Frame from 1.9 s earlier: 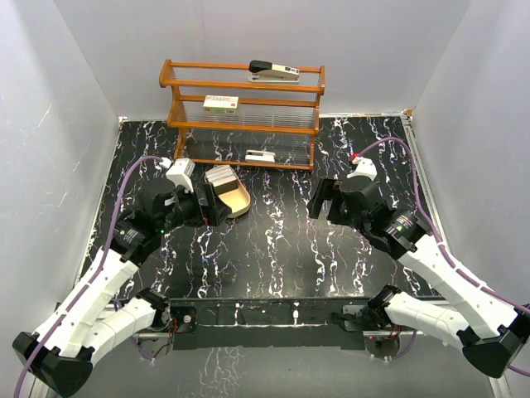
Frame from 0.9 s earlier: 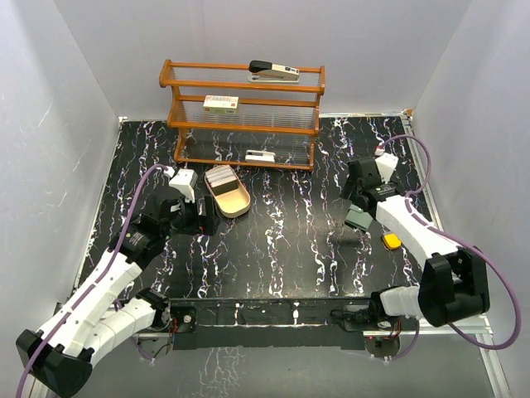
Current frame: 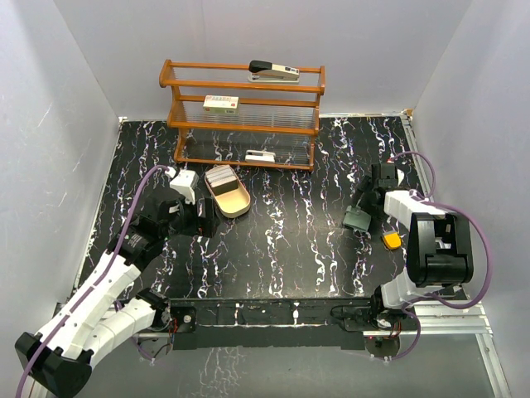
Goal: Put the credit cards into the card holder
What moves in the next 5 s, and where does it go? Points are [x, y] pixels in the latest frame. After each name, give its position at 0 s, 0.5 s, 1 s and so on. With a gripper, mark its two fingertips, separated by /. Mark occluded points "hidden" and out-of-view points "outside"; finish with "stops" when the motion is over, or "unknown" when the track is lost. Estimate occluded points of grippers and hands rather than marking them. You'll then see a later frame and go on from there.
green card holder: [358, 218] [332, 218] [292, 244] [286, 250] [283, 252] [279, 254] [273, 248] [271, 245] [272, 246] [272, 247] [274, 253]
robot's left gripper: [191, 214]/[219, 219] [193, 216]/[221, 221] [206, 227]/[230, 228] [221, 234]/[241, 231] [227, 239]/[246, 234] [234, 245]/[249, 239] [250, 245]/[263, 239] [259, 255]/[270, 251] [257, 256]/[269, 254] [261, 254]/[273, 252] [265, 255]/[271, 253]
robot's right gripper: [355, 206]/[373, 216] [330, 210]/[345, 216] [290, 236]/[304, 237] [281, 246]/[298, 245] [288, 251]/[302, 249] [289, 254]/[290, 254] [281, 247]/[283, 247] [276, 243]/[277, 243] [274, 244]/[275, 244] [275, 245]/[277, 245] [276, 252]/[278, 252]

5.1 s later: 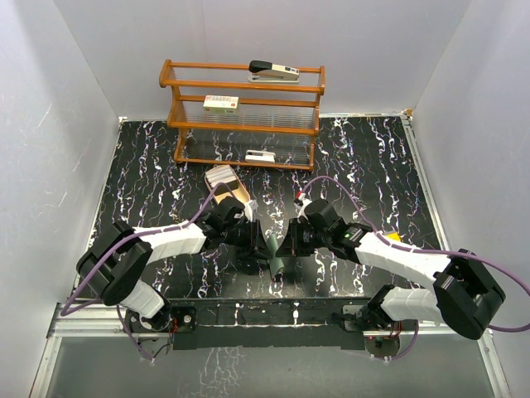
robot's left gripper: [266, 256]/[271, 255] [265, 257]/[266, 256] [263, 254]/[264, 254] [264, 248]/[265, 248] [265, 247]/[266, 247] [264, 247]/[265, 247] [259, 253]/[260, 252] [247, 259]/[248, 258] [240, 259]/[252, 255] [241, 258]/[259, 254] [248, 254]/[258, 252]
robot's right gripper: [276, 254]/[278, 254] [277, 253]/[278, 253] [285, 252]/[290, 252] [282, 251]/[296, 250] [274, 256]/[291, 254] [282, 251]/[291, 250] [292, 242]/[298, 241] [298, 244]/[300, 244] [303, 260]/[305, 260] stops

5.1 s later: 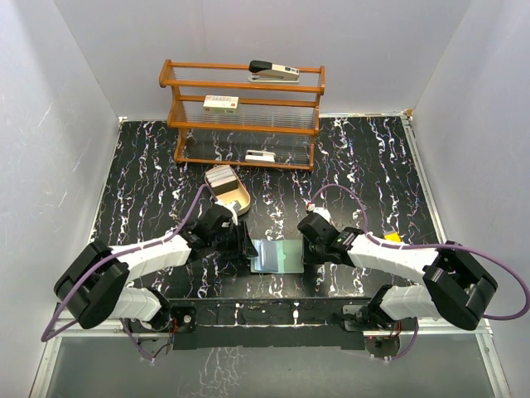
robot's left gripper: [249, 255]/[257, 254] [258, 254]/[260, 254] [261, 249]/[262, 249] [259, 251]/[261, 250] [258, 250]/[262, 249] [256, 254]/[265, 252] [258, 256]/[264, 254] [260, 255]/[264, 254] stops
robot's right gripper: [302, 259]/[304, 259] [303, 259]/[307, 259] [281, 243]/[293, 243] [270, 251]/[282, 250] [271, 253]/[278, 252] [274, 257]/[280, 257] [270, 255]/[280, 255] [272, 257]/[280, 257] [270, 260]/[282, 259] [267, 261]/[281, 260] [276, 260]/[290, 259]

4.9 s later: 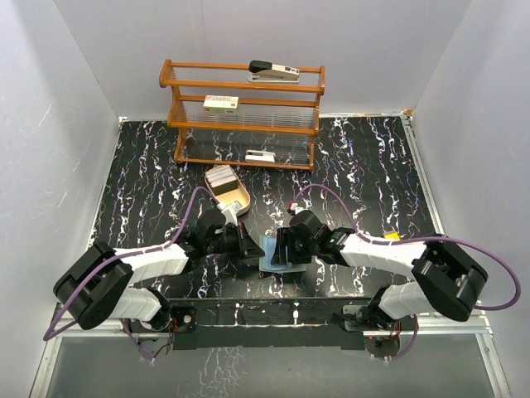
green card holder: [282, 255] [281, 257] [279, 258] [276, 260] [275, 260] stops
robot's left gripper: [264, 253]/[264, 253] [262, 256]/[263, 255] [260, 257]/[262, 256] [235, 238]/[251, 233] [204, 206]/[223, 208] [208, 178]/[224, 188] [210, 175]/[224, 187] [210, 172]/[223, 185] [213, 174]/[223, 185] [212, 170]/[220, 179] [214, 171]/[222, 181]
robot's right gripper: [273, 261]/[286, 260] [292, 248]/[307, 248] [275, 247]/[288, 247] [270, 255]/[285, 255] [270, 257]/[286, 256] [264, 260]/[279, 258] [260, 255]/[275, 254] stops

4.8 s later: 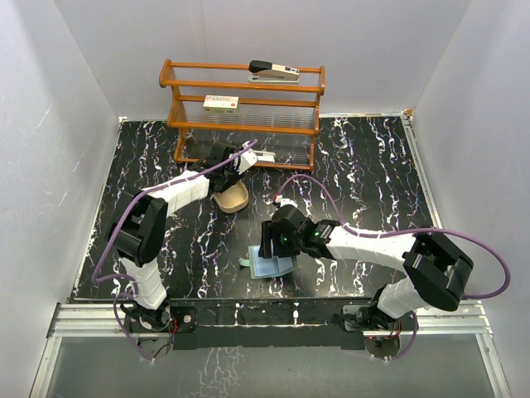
beige oval tray of cards: [227, 188] [227, 188] [227, 188] [227, 188] [245, 196] [249, 198] stops
robot's left gripper: [214, 171]/[222, 181] [213, 169]/[224, 177] [207, 197]/[220, 197] [217, 203]/[221, 203] [229, 207]/[231, 208] [231, 207]/[243, 208] [234, 251]/[249, 250] [245, 260]/[250, 259] [246, 253]/[248, 253] [240, 258]/[241, 258] [237, 258]/[239, 258]
robot's right gripper: [260, 254]/[276, 252] [257, 250]/[273, 248] [259, 246]/[273, 245] [265, 250]/[279, 249] [267, 253]/[281, 252] [272, 258]/[285, 257] [270, 256]/[282, 255] [270, 254]/[282, 253] [262, 208]/[277, 206] [250, 186]/[271, 175] [246, 187]/[260, 173]

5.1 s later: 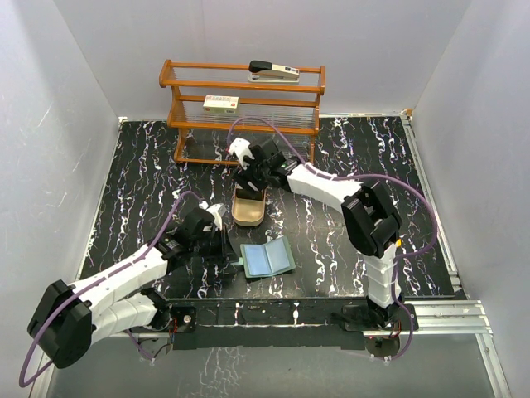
black credit card: [249, 193] hidden hidden hidden hidden hidden hidden hidden [270, 253] stops
robot's left gripper: [237, 258]/[238, 258] [236, 260]/[237, 260] [235, 260]/[236, 260] [234, 260]/[235, 260] [234, 260]/[235, 260] [233, 261]/[235, 260] [234, 260]/[236, 260] [231, 261]/[232, 260] [228, 264]/[229, 264] stops
robot's right gripper: [246, 190]/[258, 174] [247, 195]/[255, 178] [250, 191]/[257, 174] [250, 193]/[257, 178] [251, 184]/[255, 175] [253, 180]/[255, 177] [255, 185]/[256, 184] [260, 228]/[262, 228] [273, 252]/[274, 252] stops

